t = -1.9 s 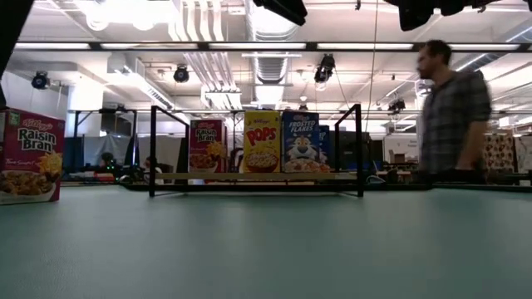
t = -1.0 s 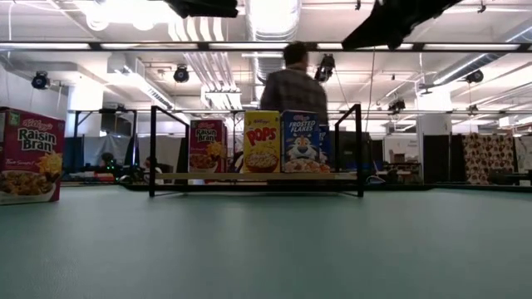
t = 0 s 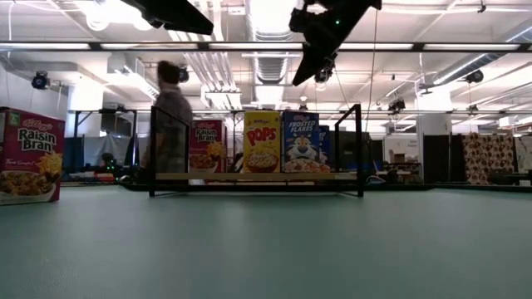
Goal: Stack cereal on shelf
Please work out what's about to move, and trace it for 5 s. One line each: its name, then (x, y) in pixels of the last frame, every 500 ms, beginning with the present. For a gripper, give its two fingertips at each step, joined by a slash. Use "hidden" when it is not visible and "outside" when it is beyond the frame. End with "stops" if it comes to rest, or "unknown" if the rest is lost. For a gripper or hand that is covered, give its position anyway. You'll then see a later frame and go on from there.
blue Frosted Flakes box: (301, 141) (301, 141) (301, 141) (301, 141) (305, 141) (316, 144) stops
robot's left gripper: (211, 31)/(211, 28) (209, 35)/(209, 31) (209, 35)/(209, 32) (209, 36)/(209, 33) (209, 36)/(209, 33) (209, 36)/(208, 34) (209, 36)/(209, 34) (209, 36)/(209, 34) (207, 41)/(207, 37) (186, 65)/(189, 58) (138, 91)/(147, 85)
robot's right gripper: (294, 86)/(294, 86) (298, 109)/(298, 111) (299, 124)/(297, 125) (300, 122)/(298, 124) (304, 124)/(303, 125) (315, 127)/(315, 127) (315, 126)/(315, 126) (315, 127)/(315, 128) (312, 113)/(313, 115) (309, 88)/(307, 94) (302, 70)/(297, 77)

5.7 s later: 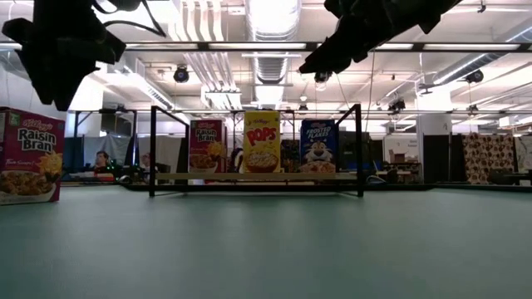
purple Raisin Bran box: (29, 156) (29, 156) (29, 156) (32, 155) (71, 133) (144, 107) (186, 109) (199, 119) (202, 127) (201, 136) (199, 141)
robot's left gripper: (46, 105)/(59, 111) (30, 115)/(44, 123) (26, 130)/(42, 135) (33, 131)/(45, 134) (67, 114)/(75, 114) (149, 80)/(149, 80) (198, 89)/(193, 90) (210, 102)/(206, 102) (207, 109)/(204, 109) (208, 119)/(204, 119) (207, 128)/(203, 128)
robot's right gripper: (307, 63)/(301, 71) (306, 62)/(300, 70) (306, 62)/(300, 70) (306, 62)/(300, 70) (308, 65)/(302, 72) (317, 66)/(309, 74) (327, 72)/(318, 80) (332, 70)/(321, 80) stops

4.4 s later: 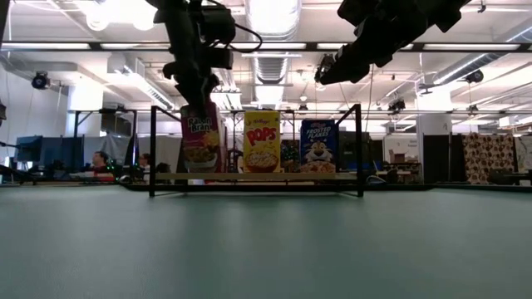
robot's left gripper: (207, 118)/(203, 118) (207, 126)/(203, 126) (206, 127)/(202, 127) (209, 125)/(203, 125) (203, 126)/(197, 125) (201, 126)/(197, 125) (200, 126)/(196, 125) (198, 126)/(194, 125) (198, 127)/(194, 125) (205, 124)/(201, 123) (213, 96)/(210, 94)

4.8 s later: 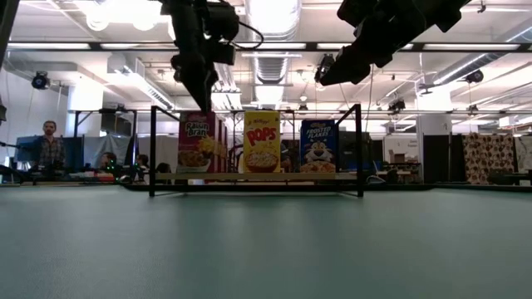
robot's left gripper: (209, 113)/(205, 112) (213, 64)/(211, 57) (170, 40)/(167, 23) (63, 4)/outside outside outside outside outside outside outside (124, 100)/(112, 95)
robot's right gripper: (332, 71)/(322, 82) (332, 71)/(322, 81) (330, 66)/(320, 77) (334, 47)/(321, 62) (343, 22)/(325, 40) (342, 18)/(322, 34) (344, 23)/(324, 38) (345, 28)/(325, 43) (345, 27)/(325, 43) (349, 35)/(328, 48) outside

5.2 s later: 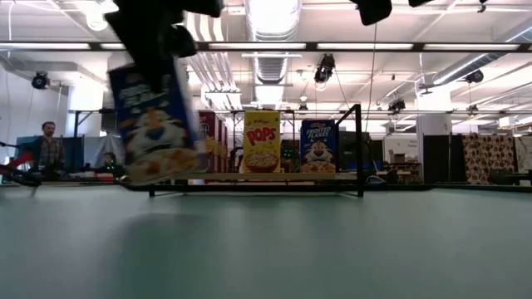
blue Frosted Flakes box: (158, 121) (230, 111) (280, 103) (306, 112) (316, 123) (315, 124) (312, 132) (312, 133) (313, 135) (317, 137) (313, 140)
robot's left gripper: (161, 98)/(152, 93) (232, 90)/(228, 87) (278, 83)/(277, 82) (306, 101)/(303, 100) (314, 106)/(311, 106) (314, 107)/(312, 108) (310, 115)/(309, 117) (310, 117)/(309, 118) stops

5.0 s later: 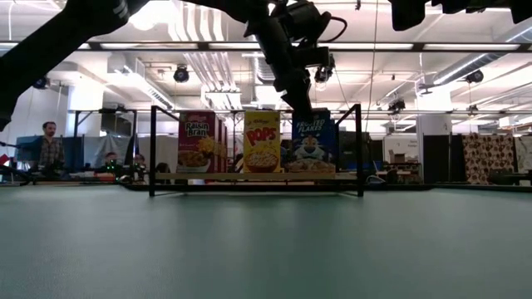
robot's left gripper: (312, 118)/(311, 120) (313, 117)/(314, 118) (315, 117)/(316, 117) (317, 115)/(319, 115) (311, 66)/(313, 63) (273, 40)/(274, 33) (231, 30)/(233, 23) (208, 39)/(211, 38) (197, 42)/(202, 42) stops
robot's right gripper: outside outside outside outside outside (367, 28)/(364, 40) (349, 49)/(354, 55) (326, 64)/(329, 68) (313, 94)/(313, 95) (311, 111)/(310, 114) (317, 115)/(316, 118)

